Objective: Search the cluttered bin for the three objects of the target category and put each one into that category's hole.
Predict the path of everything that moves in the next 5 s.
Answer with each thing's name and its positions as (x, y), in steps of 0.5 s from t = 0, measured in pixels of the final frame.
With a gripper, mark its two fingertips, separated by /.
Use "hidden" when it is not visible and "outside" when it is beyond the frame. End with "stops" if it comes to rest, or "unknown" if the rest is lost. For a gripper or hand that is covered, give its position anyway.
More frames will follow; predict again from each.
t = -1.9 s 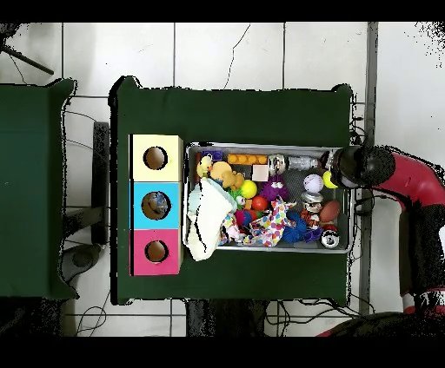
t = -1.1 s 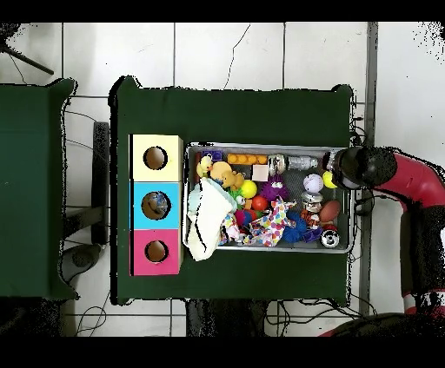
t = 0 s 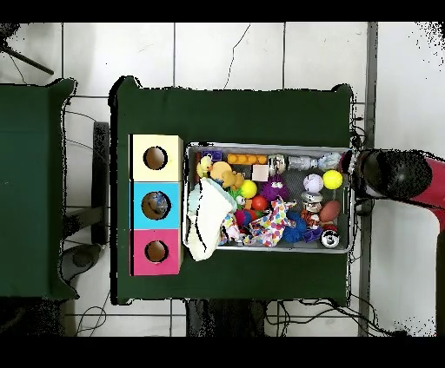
gripper: (354, 161)/(354, 161) (355, 157)/(355, 157) (340, 161)/(340, 161) (327, 167)/(327, 167) (322, 166)/(322, 166) (321, 164)/(321, 164) (320, 165)/(320, 165) (316, 168)/(316, 168) (314, 158)/(314, 158) (314, 154)/(314, 154) (322, 151)/(322, 151)

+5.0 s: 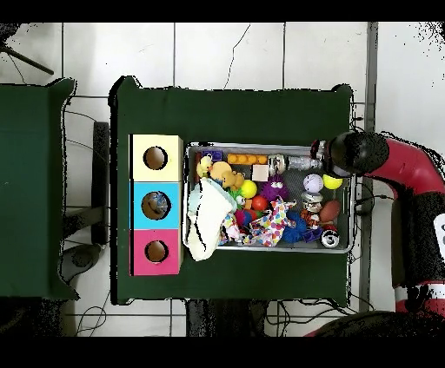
crushed clear plastic bottle: (330, 161) (330, 161) (330, 161) (330, 161) (329, 163) (329, 164) (326, 169) (324, 169) stops
yellow ball: (332, 180) (332, 180) (332, 180) (332, 180) (332, 180) (332, 182) (332, 191) stops
gripper: (322, 151)/(322, 151) (330, 146)/(330, 146) (323, 146)/(337, 148) (324, 147)/(338, 150) (323, 150)/(336, 152) (325, 153)/(338, 155) (321, 158)/(334, 160) (325, 160)/(325, 160) (327, 158)/(327, 158) (332, 157)/(332, 158) (328, 155)/(341, 158)

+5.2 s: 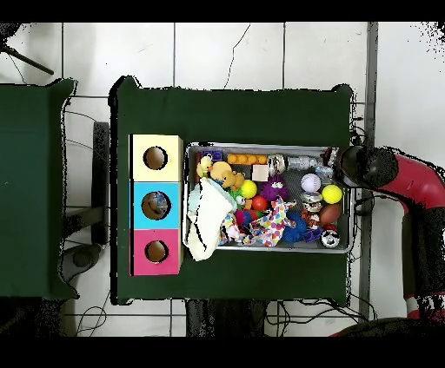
white baseball: (311, 183) (311, 183) (311, 183) (309, 184) (309, 184) (309, 184) (309, 184) (309, 184) (307, 184) (302, 183) (298, 183)
gripper: (327, 156)/(340, 158) (328, 159)/(341, 162) (326, 171)/(339, 173) (321, 176)/(334, 178) (322, 175)/(334, 177) (327, 167)/(340, 170) (328, 161)/(341, 164) (329, 160)/(340, 164) (321, 166)/(333, 169) (318, 168)/(330, 171) (317, 169)/(329, 171)

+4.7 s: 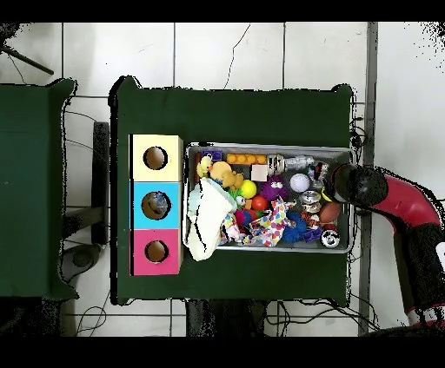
crushed clear plastic bottle: (318, 174) (317, 174) (316, 175) (310, 180) (307, 183) (306, 184) (306, 185) (308, 183) (309, 182) stops
white baseball: (300, 183) (297, 183) (298, 183) (292, 187) (290, 189) (289, 190) (290, 190) (292, 192) (293, 193) stops
crushed silver can: (310, 201) (310, 201) (310, 201) (309, 205) (308, 208) (310, 210) stops
gripper: (317, 168)/(329, 171) (317, 169)/(329, 171) (315, 170)/(327, 172) (308, 176)/(319, 178) (304, 181)/(316, 183) (304, 182)/(315, 185) (304, 183)/(316, 186) (304, 185)/(316, 187) (307, 188)/(319, 191) (309, 191)/(321, 194) (315, 194)/(315, 194)

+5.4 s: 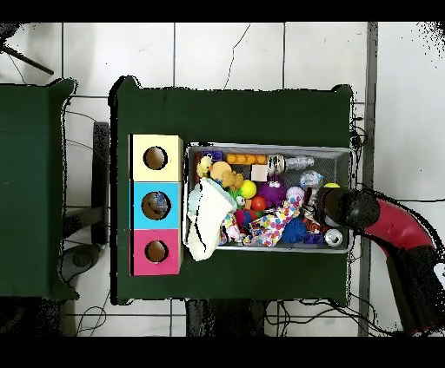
polka-dot cloth: (269, 224) (267, 224) (262, 227) (261, 226) (257, 226) (256, 227) (261, 226) stops
gripper: (312, 197)/(312, 197) (300, 212)/(300, 212) (287, 221)/(287, 221) (285, 213)/(285, 213) (273, 218)/(273, 218) (274, 218)/(274, 218) (288, 206)/(288, 206) (305, 203)/(305, 203) (324, 184)/(324, 184) (329, 175)/(329, 175) (322, 172)/(322, 172)

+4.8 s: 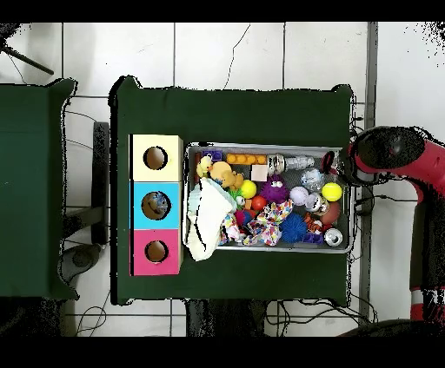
gripper: (327, 172)/(327, 172) (317, 172)/(317, 172) (316, 166)/(316, 166) (320, 157)/(320, 157) (327, 147)/(327, 147) (327, 150)/(327, 150) (316, 169)/(316, 169) (313, 174)/(313, 174) (314, 170)/(314, 170) (323, 154)/(323, 154) (323, 154)/(323, 154)

